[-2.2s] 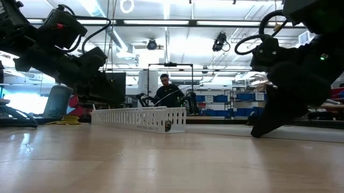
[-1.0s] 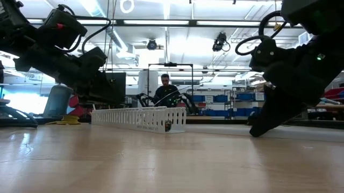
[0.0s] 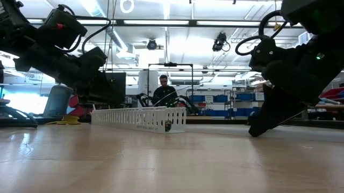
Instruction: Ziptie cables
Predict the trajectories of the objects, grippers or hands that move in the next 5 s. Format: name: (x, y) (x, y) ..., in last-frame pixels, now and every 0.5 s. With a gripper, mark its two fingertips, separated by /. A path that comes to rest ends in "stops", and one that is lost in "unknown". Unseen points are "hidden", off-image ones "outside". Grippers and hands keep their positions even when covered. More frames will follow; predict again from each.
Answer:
robot's right gripper: (262, 144)/(267, 141) (262, 144)/(266, 141) (262, 137)/(266, 135) (260, 133)/(265, 133) (265, 136)/(268, 136) (265, 137)/(270, 137) (262, 126)/(268, 130) (260, 121)/(267, 133) (271, 144)/(274, 147) (286, 145)/(292, 152) (284, 145)/(288, 150)

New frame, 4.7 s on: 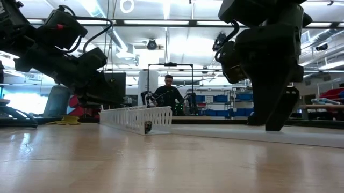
long white duct cover: (259, 134) (259, 134) (270, 133) (281, 131) (285, 130) (283, 131) (283, 131) (287, 129) (282, 104) (266, 96) (250, 97)
robot's left gripper: (120, 105)/(122, 102) (119, 107)/(121, 104) (119, 107)/(121, 104) (120, 107)/(121, 103) (120, 106)/(122, 103) (120, 107)/(121, 103) (119, 107)/(121, 103) (124, 100)/(125, 96) (123, 100)/(124, 96) (123, 98)/(123, 94) (109, 106)/(107, 102)
robot's right gripper: (284, 144)/(291, 152) (285, 146)/(286, 149) (294, 148)/(295, 143) (278, 102)/(283, 102) (280, 113)/(296, 112) (280, 139)/(294, 135) (286, 141)/(295, 138) (291, 132)/(300, 130) (288, 110)/(300, 111) (251, 90)/(266, 95) (210, 95)/(227, 100)

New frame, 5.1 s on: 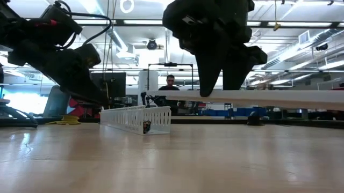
white slotted cable duct: (136, 120) (136, 120) (137, 119) (143, 119) stops
long white duct cover: (247, 98) (246, 98) (246, 99) (250, 100) (249, 101) (249, 102) (248, 105) (247, 108) (246, 111) stops
thin white zip tie: (173, 89) (173, 89) (174, 90) (179, 92) (178, 93) (178, 93) (179, 92) (181, 91) stops
robot's left gripper: (109, 106)/(107, 103) (104, 109)/(101, 103) (117, 115)/(113, 107) (149, 115)/(147, 110) (148, 114)/(145, 106) (142, 114)/(138, 106) (142, 108)/(138, 99) (142, 108)/(137, 99) (143, 116)/(140, 109) (148, 109)/(147, 103) (148, 109)/(146, 102)
robot's right gripper: (209, 96)/(226, 101) (207, 96)/(224, 102) (209, 96)/(224, 102) (230, 101)/(243, 103) (236, 101)/(242, 101) (229, 102)/(236, 101) (230, 105)/(238, 104) (227, 111)/(235, 110) (221, 110)/(230, 111) (214, 109)/(226, 111) (211, 107)/(223, 111)

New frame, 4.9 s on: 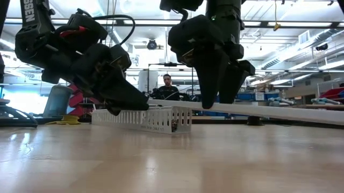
white slotted cable duct: (143, 119) (144, 119) (150, 119) stops
long white duct cover: (246, 110) (244, 110) (245, 113) (247, 117) stops
thin white zip tie: (182, 90) (185, 89) (189, 89) (191, 90) stops
robot's left gripper: (148, 109)/(146, 102) (146, 118)/(144, 113) (153, 113)/(152, 108) (151, 116)/(149, 110) (146, 117)/(143, 111) (135, 79)/(130, 70) (119, 87)/(117, 81) (127, 76)/(125, 71) (125, 84)/(125, 79) (128, 77)/(127, 71) (128, 89)/(125, 83)
robot's right gripper: (210, 108)/(223, 111) (208, 106)/(221, 111) (205, 105)/(220, 111) (199, 106)/(217, 111) (194, 87)/(207, 91) (264, 66)/(275, 67) (288, 94)/(301, 97) (273, 89)/(284, 94) (286, 86)/(293, 88) (309, 74)/(306, 83) (278, 96)/(278, 103)

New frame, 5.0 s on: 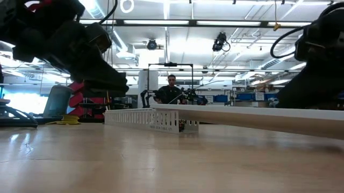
long white duct cover: (248, 118) (248, 118) (248, 118) (247, 118) (245, 118) (245, 118) (245, 118) (245, 118) (245, 118) (242, 118) (239, 118)
robot's left gripper: (128, 89)/(125, 83) (131, 103)/(129, 97) (132, 105)/(130, 100) (132, 106)/(130, 101) (132, 106)/(130, 101) stops
robot's right gripper: (278, 96)/(278, 103) (252, 107)/(253, 116) (237, 95)/(238, 119) (234, 113)/(236, 133) (221, 108)/(225, 125) (213, 98)/(219, 115) (216, 98)/(221, 116) (224, 108)/(228, 122) (224, 112)/(226, 118) (223, 112)/(223, 113) (222, 111)/(222, 111)

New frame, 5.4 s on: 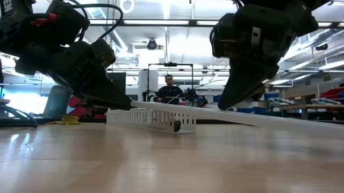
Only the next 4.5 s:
long white duct cover: (239, 118) (239, 118) (240, 118) (240, 118) (241, 118) (246, 116) (244, 117) stops
robot's left gripper: (131, 109)/(129, 104) (131, 107)/(129, 101) (124, 117)/(123, 112) (143, 135)/(142, 134) (151, 125)/(151, 124) (159, 120)/(159, 119) (156, 125)/(156, 124) (155, 127)/(155, 126) stops
robot's right gripper: (220, 106)/(220, 106) (219, 95)/(219, 95) (217, 96)/(217, 96) (215, 99)/(215, 99) (221, 101)/(221, 101) (229, 121)/(229, 121) (237, 115)/(238, 120) (228, 110)/(233, 125) (218, 71)/(226, 109) (223, 87)/(236, 118)

